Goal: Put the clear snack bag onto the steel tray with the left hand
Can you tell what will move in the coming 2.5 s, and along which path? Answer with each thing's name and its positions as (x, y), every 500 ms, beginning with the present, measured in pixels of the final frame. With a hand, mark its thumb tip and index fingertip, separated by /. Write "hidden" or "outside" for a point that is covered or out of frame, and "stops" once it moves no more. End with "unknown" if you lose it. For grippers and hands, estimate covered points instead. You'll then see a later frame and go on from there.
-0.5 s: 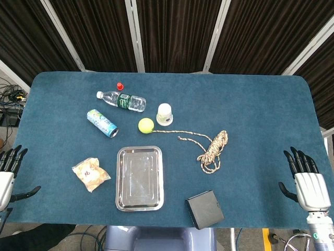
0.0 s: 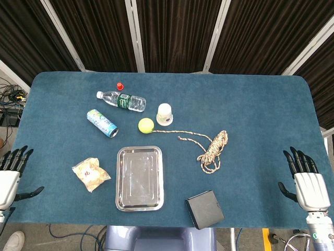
clear snack bag: (91, 174) (91, 174) (95, 175) (90, 173) (113, 166) (139, 178)
left hand: (44, 187)/(33, 150) (65, 189)/(66, 153) (92, 186)/(97, 159) (96, 180)/(92, 161) (111, 174)/(109, 151) (121, 181)/(126, 145)

